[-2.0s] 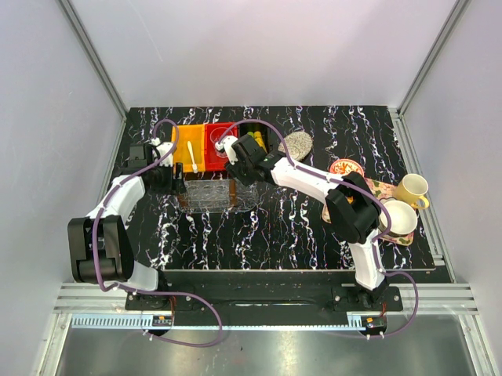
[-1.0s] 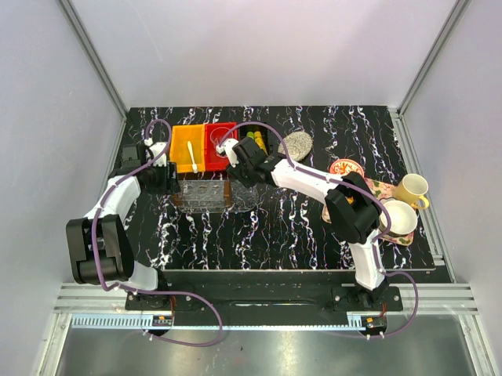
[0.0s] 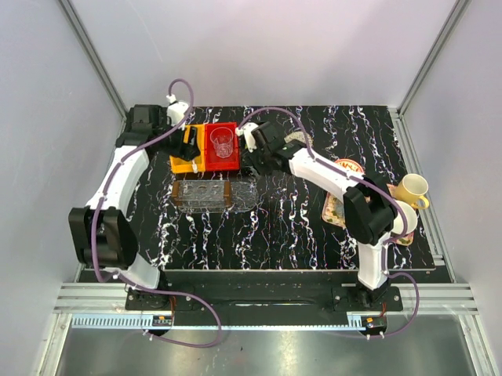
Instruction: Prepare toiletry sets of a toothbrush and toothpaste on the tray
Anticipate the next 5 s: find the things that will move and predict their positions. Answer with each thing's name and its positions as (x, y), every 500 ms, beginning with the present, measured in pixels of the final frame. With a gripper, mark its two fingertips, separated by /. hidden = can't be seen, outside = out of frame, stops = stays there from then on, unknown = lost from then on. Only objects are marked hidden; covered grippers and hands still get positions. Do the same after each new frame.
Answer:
clear glass cup: (223, 143) (223, 143) (223, 143) (223, 143) (223, 142) (222, 141) (221, 140) (225, 142) (229, 145) (236, 160) (244, 180)
robot's left gripper: (183, 146)/(199, 153) (205, 132)/(218, 143) (222, 133)/(230, 147) (222, 139)/(227, 151) (223, 142)/(226, 150) (224, 146)/(224, 148) (224, 147)/(225, 148) (226, 139)/(227, 139) (232, 143)/(233, 143) (247, 173)/(247, 174) (252, 184)/(252, 185)
robot's right gripper: (255, 172)/(264, 165) (268, 169)/(285, 158) (278, 176)/(294, 165) (280, 176)/(296, 166) (282, 177)/(298, 167) (282, 178)/(298, 168) (282, 178)/(298, 168) (283, 178)/(299, 168) (293, 173)/(309, 164) (302, 169)/(319, 161) (303, 168)/(321, 161)

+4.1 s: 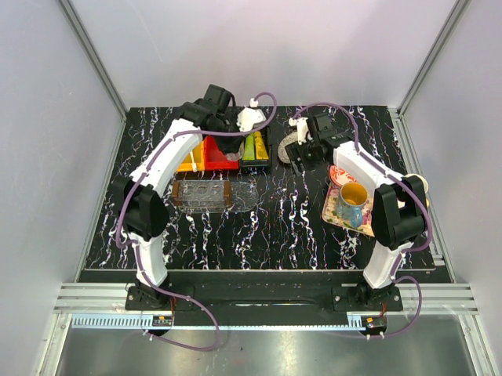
clear glass cup: (231, 146) (238, 166) (245, 184) (245, 186) (244, 189) stops
robot's left gripper: (237, 150)/(238, 151) (247, 177)/(248, 178) (251, 187)/(251, 188) (251, 190)/(251, 191) (250, 194)/(250, 195) (250, 194)/(250, 195) (249, 193)/(251, 197) (247, 187)/(251, 196) (245, 172)/(251, 183) (220, 150)/(230, 158) (191, 140)/(204, 145)
robot's right gripper: (295, 172)/(312, 164) (303, 168)/(320, 161) (303, 169)/(321, 161) (303, 169)/(321, 162) (303, 169)/(321, 162) (303, 169)/(321, 162) (303, 169)/(321, 162) (303, 169)/(321, 162) (303, 169)/(321, 162) (302, 159)/(318, 153) (268, 139)/(282, 132)

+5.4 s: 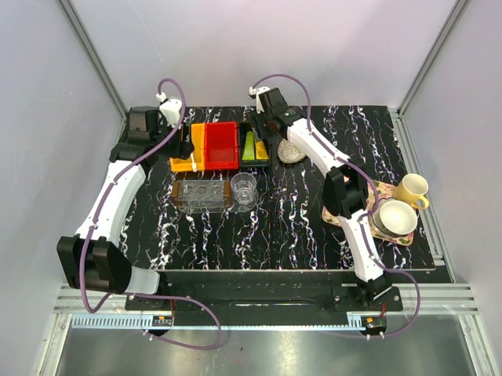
robot's right gripper: (257, 137)/(270, 132) (251, 144)/(263, 139) (253, 147)/(263, 143) (255, 147)/(264, 143) (255, 148)/(264, 144) (255, 149)/(264, 145) (255, 151)/(263, 147) (258, 150)/(262, 148) (259, 150)/(262, 148) (259, 149)/(262, 147) (259, 138)/(262, 136)

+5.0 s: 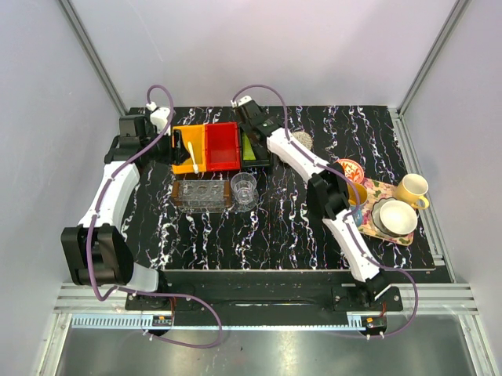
yellow toothpaste tube: hidden (250, 125) (243, 148) (243, 168) (245, 174) (245, 175) (246, 174) (243, 164) (232, 136) (226, 114) (227, 105)
robot's left gripper: (177, 152)/(189, 155) (188, 144)/(198, 149) (201, 140)/(212, 154) (218, 148)/(227, 172) (225, 152)/(230, 178) (228, 159)/(230, 181) (230, 169)/(231, 179) (227, 172)/(230, 180) (214, 149)/(220, 155) (218, 126)/(225, 129) (223, 128)/(230, 129)
robot's right gripper: (259, 137)/(262, 136) (251, 128)/(253, 126) (244, 154)/(245, 152) (242, 171)/(244, 169) (243, 176)/(244, 174) (242, 178)/(243, 176) (244, 179)/(245, 177) (243, 170)/(249, 163) (265, 129)/(277, 121) (248, 119)/(257, 115) (237, 113)/(245, 110)

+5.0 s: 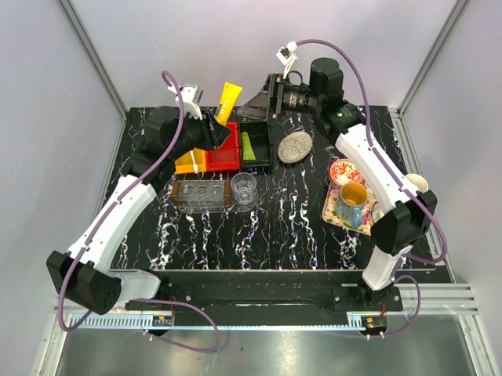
yellow toothpaste tube: (227, 105) (227, 104) (228, 103) (228, 103) (228, 106) (231, 114) (240, 135) (249, 156) (246, 162) (243, 169) (243, 170)
robot's left gripper: (223, 128)/(230, 129) (225, 127)/(232, 128) (226, 128)/(233, 128) (227, 127)/(234, 128) (228, 132)/(242, 135) (221, 128)/(237, 136) (212, 125)/(227, 142) (226, 138)/(233, 159) (236, 145)/(240, 167) (242, 151)/(243, 165) (244, 160)/(245, 161)
robot's right gripper: (238, 112)/(246, 109) (227, 114)/(235, 111) (222, 116)/(229, 113) (222, 115)/(226, 114) (224, 119)/(226, 117) (229, 121)/(231, 120) (242, 143)/(244, 141) (252, 159)/(253, 157) (247, 170)/(247, 167) stops

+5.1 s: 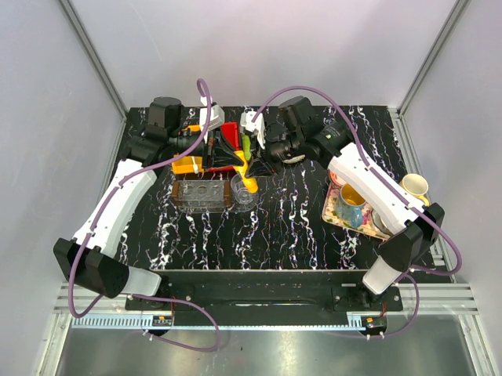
yellow toothpaste tube: (243, 170) (241, 168) (220, 161) (196, 165) (183, 170) (180, 176) (179, 178) stops
robot's left gripper: (245, 160)/(245, 161) (243, 159)/(244, 160) (220, 149)/(220, 150) (194, 155)/(195, 156) (176, 160)/(177, 161) (177, 165)/(178, 165) (178, 170)/(179, 170) (179, 170)/(179, 171) (181, 174)/(182, 174) stops
robot's right gripper: (246, 173)/(246, 171) (246, 175)/(248, 165) (250, 170)/(255, 158) (260, 163)/(265, 154) (282, 150)/(289, 145) stops

